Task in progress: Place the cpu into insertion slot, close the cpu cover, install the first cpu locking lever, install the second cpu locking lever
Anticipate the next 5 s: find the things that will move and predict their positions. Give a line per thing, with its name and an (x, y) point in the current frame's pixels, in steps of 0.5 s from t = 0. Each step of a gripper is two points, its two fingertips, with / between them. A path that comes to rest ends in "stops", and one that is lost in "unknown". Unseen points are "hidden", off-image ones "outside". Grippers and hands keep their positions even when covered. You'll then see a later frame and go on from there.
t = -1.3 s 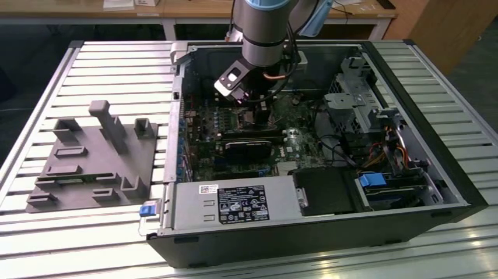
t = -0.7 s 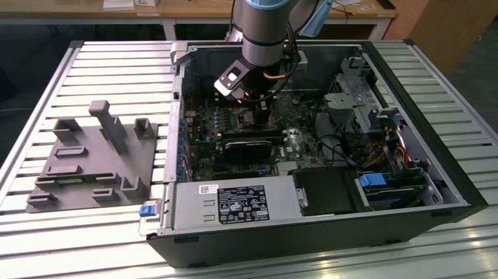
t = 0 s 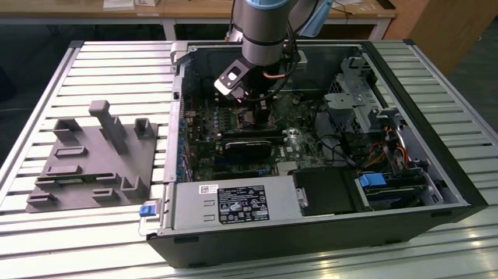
gripper: (256, 130)/(253, 114) (256, 130)/(253, 114) (256, 129)/(253, 114) (257, 129)/(253, 113) (257, 128)/(253, 113) (256, 125)/(254, 114) (256, 121)/(255, 118) stops

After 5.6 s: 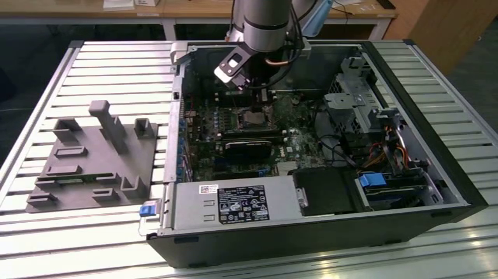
gripper: (256, 116)/(256, 115) (256, 114)/(256, 114) (257, 110)/(257, 109) (257, 104)/(257, 104) (258, 106)/(258, 105) (259, 108)/(258, 108) (266, 108)/(266, 107) (271, 107)/(271, 107) (275, 106)/(275, 106) (279, 106)/(279, 105) (282, 106)/(282, 106)

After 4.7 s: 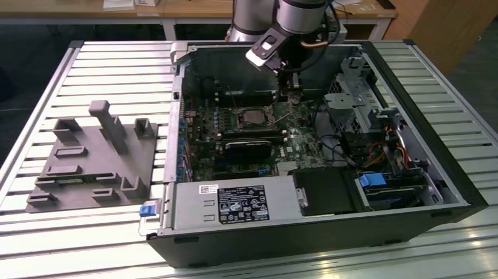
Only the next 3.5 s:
gripper: (281, 106)/(280, 105) (283, 106)/(283, 106) (285, 106)/(285, 106) (288, 106)/(288, 105) (291, 105)/(291, 105) (294, 105)/(294, 104) stops

